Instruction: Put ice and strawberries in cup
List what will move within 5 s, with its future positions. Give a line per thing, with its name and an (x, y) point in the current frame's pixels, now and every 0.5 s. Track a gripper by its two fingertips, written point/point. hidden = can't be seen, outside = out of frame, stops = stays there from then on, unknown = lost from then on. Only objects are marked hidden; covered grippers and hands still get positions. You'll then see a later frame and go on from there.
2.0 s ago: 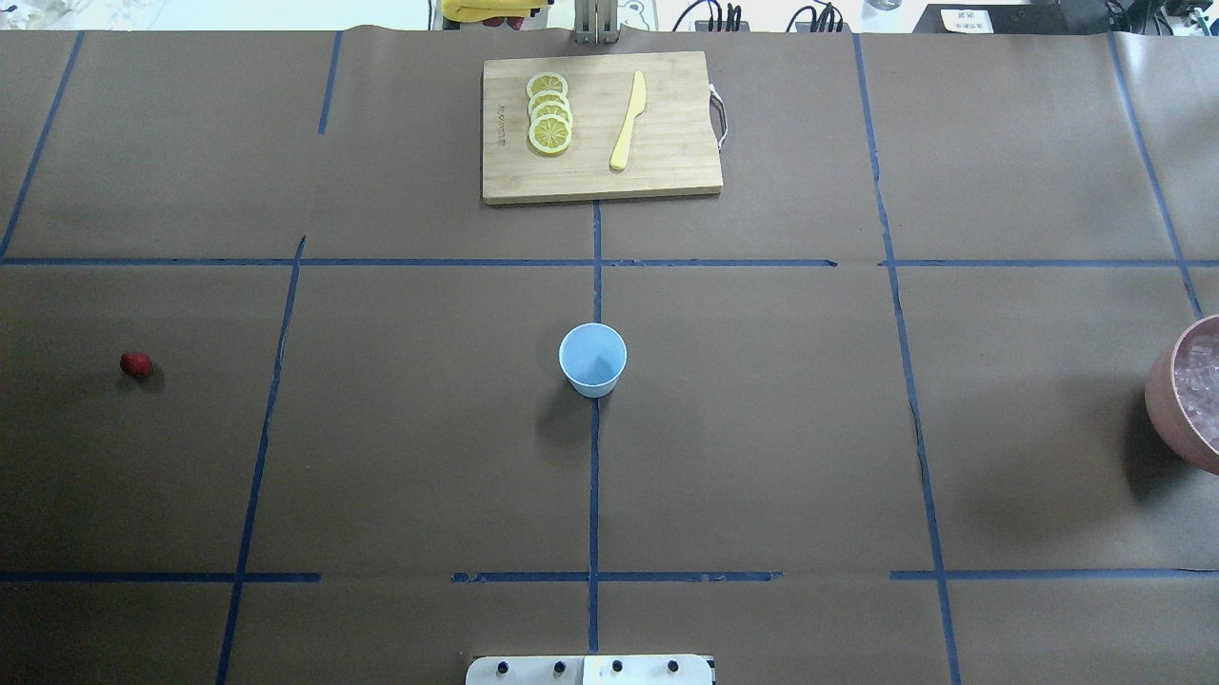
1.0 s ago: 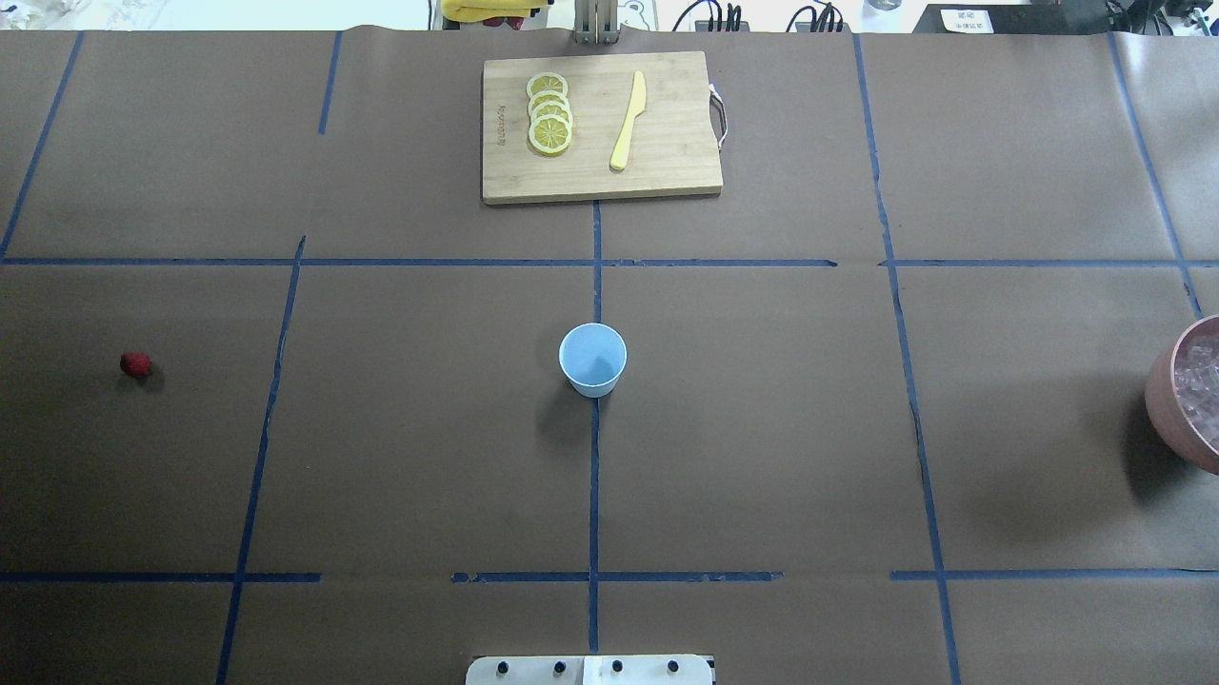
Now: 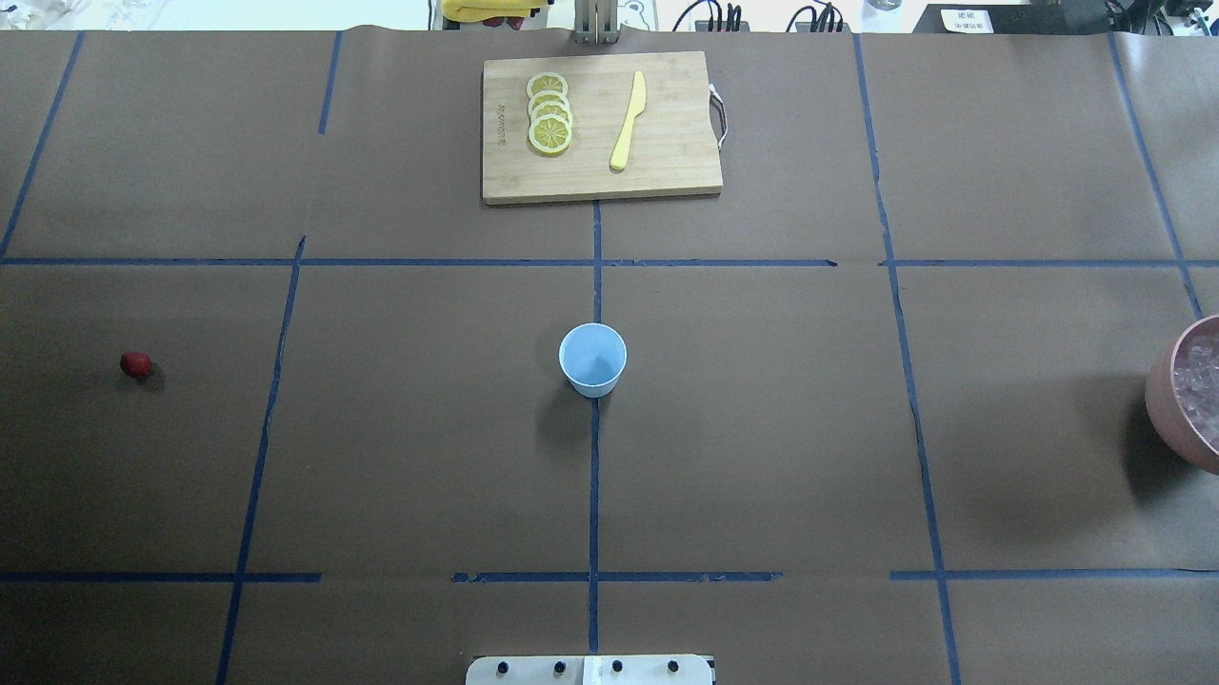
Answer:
clear ice cube: hidden hidden hidden hidden (1003, 212) (820, 258) (662, 286) (606, 294) (591, 317) (591, 338) (592, 359)
black robot gripper: outside outside outside outside (1001, 218)/(1010, 231) (808, 272)/(831, 272) (649, 301)/(674, 301) (593, 308)/(619, 309) (576, 329)/(603, 331) (559, 334)/(620, 336) (541, 339)/(636, 341)

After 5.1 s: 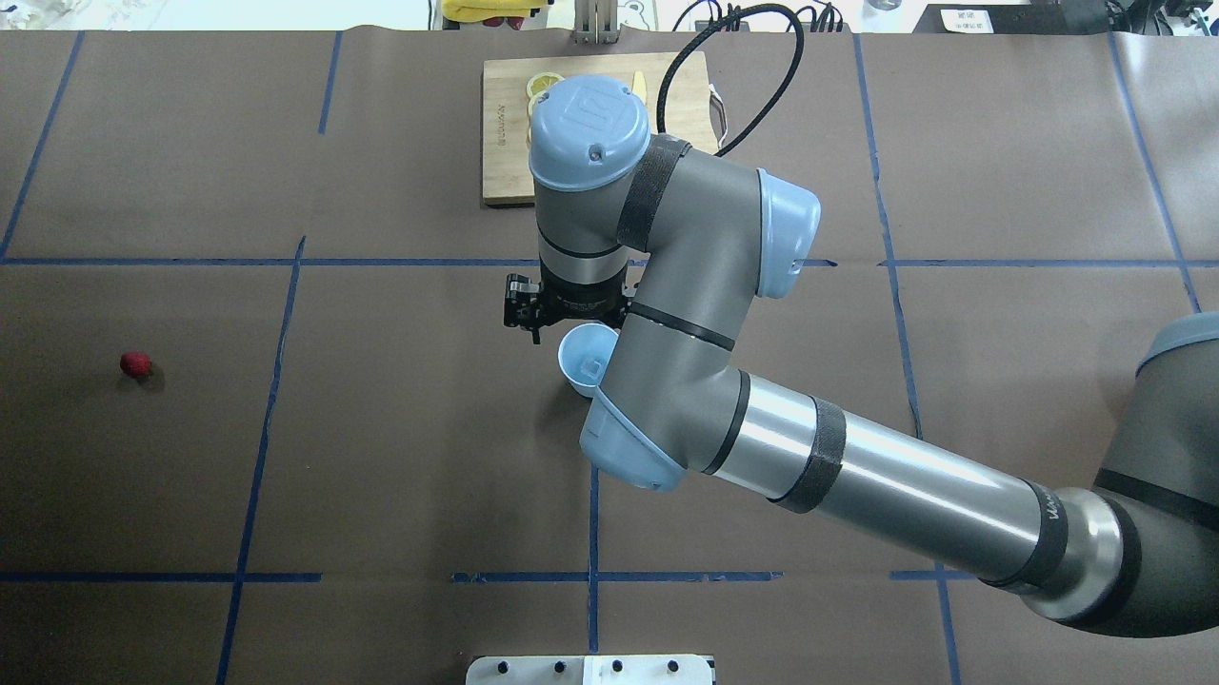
black robot gripper: (537, 341)/(640, 342) (651, 294)/(746, 294) (846, 274)/(941, 263) (1048, 279)/(1132, 254) (1188, 310)/(1216, 278) outside outside outside outside outside outside

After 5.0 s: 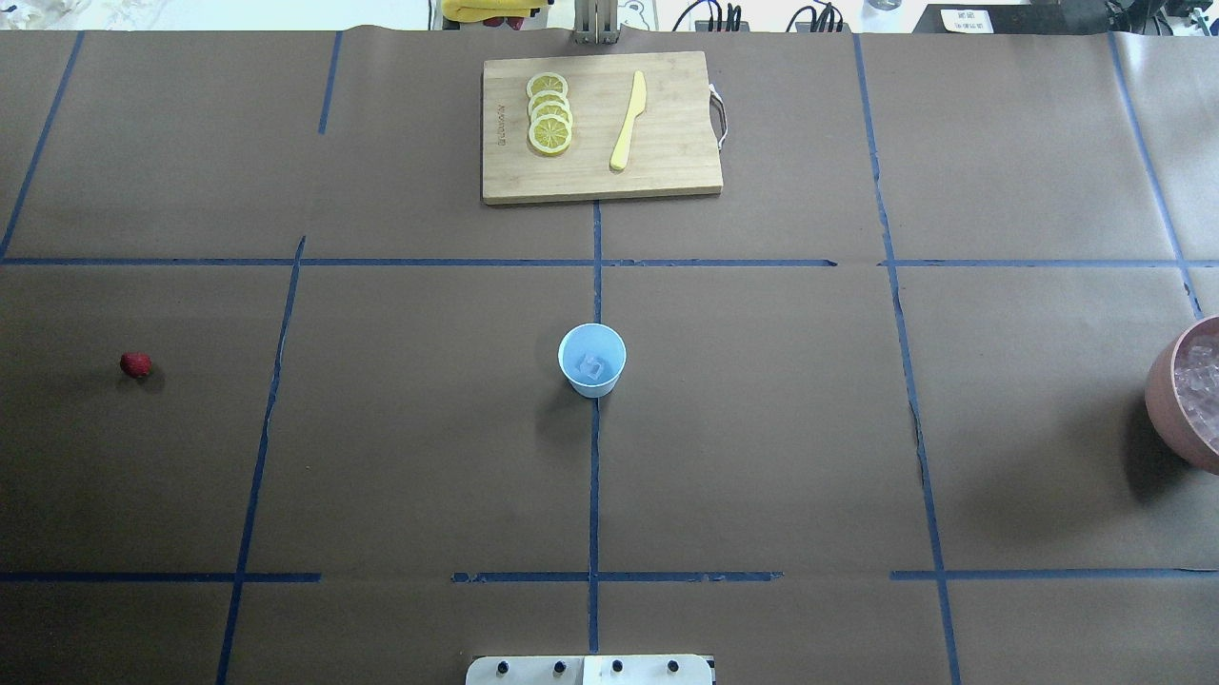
clear ice cube: hidden hidden hidden hidden hidden (1006, 236) (770, 263) (655, 301) (610, 339) (599, 355) (598, 363)
black robot gripper: outside outside outside outside outside (1001, 241)/(1014, 247) (757, 274)/(783, 275) (642, 314)/(668, 316) (597, 349)/(624, 351) (576, 357)/(622, 359) (561, 356)/(634, 358)

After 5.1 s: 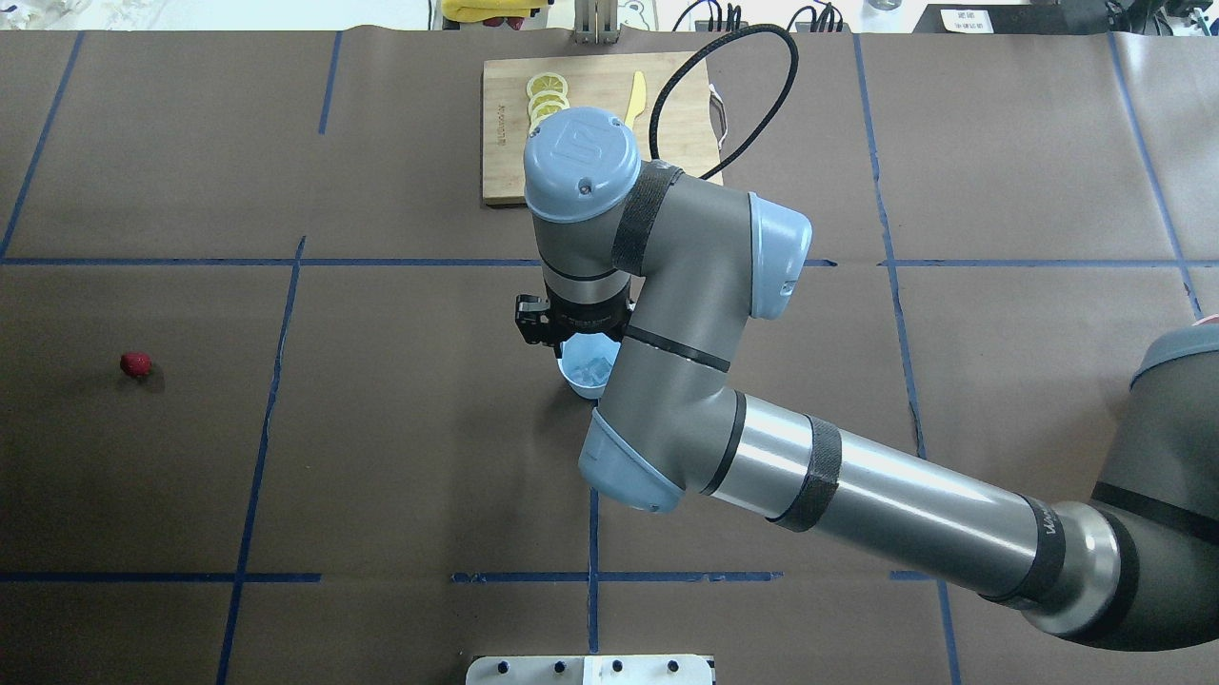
black robot gripper: (558, 356)/(636, 358) (643, 308)/(738, 308) (772, 260)/(869, 257) (1066, 294)/(1106, 273) outside outside outside outside outside outside outside

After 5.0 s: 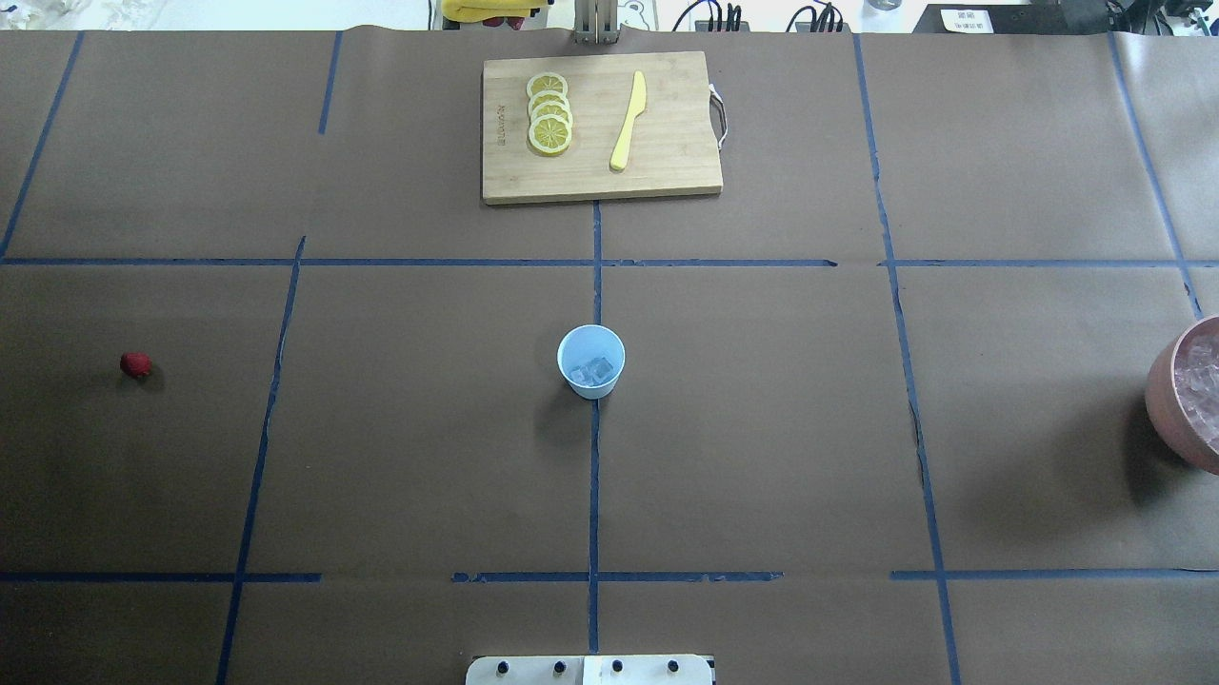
clear ice cube: hidden hidden hidden hidden hidden hidden hidden (1096, 287) (897, 286) (655, 324) (607, 349)
black robot gripper: outside outside outside outside outside outside outside (1091, 277)/(1106, 286) (890, 279)/(908, 286) (645, 322)/(668, 326) (596, 350)/(620, 352)

